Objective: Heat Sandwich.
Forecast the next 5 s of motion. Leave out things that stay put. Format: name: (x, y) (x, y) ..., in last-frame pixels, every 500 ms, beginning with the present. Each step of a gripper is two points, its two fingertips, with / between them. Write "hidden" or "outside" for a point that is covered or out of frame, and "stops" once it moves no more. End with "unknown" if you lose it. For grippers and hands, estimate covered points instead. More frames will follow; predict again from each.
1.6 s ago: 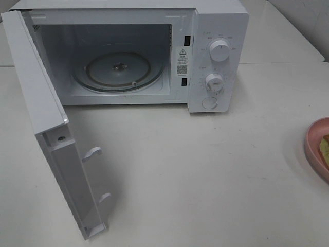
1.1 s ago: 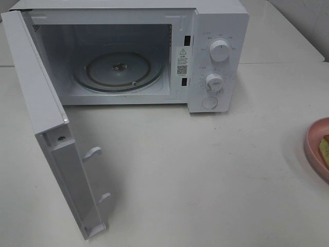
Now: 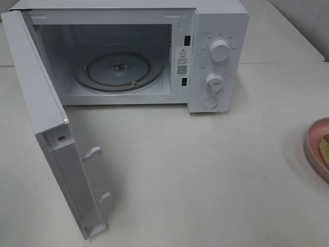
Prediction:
white microwave door: (51, 117) (51, 117) (51, 117) (51, 117) (51, 117) (64, 106) (86, 88) (107, 69) (108, 65) (108, 64) (107, 62)
black robot gripper: outside outside outside outside (23, 109)/(21, 103) (50, 103)/(49, 98) (96, 93)/(95, 88) (141, 83)/(141, 79) (173, 74)/(173, 70) (187, 73)/(188, 69) (194, 73)/(195, 69)

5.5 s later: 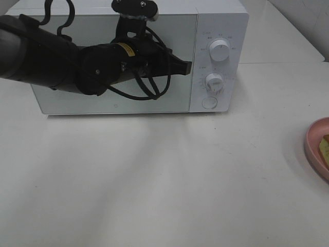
black robot gripper: (190, 69)/(190, 65) (171, 92)/(172, 87) (154, 128)/(157, 123) (129, 164)/(133, 157) (72, 177)/(78, 171) outside outside outside outside outside outside

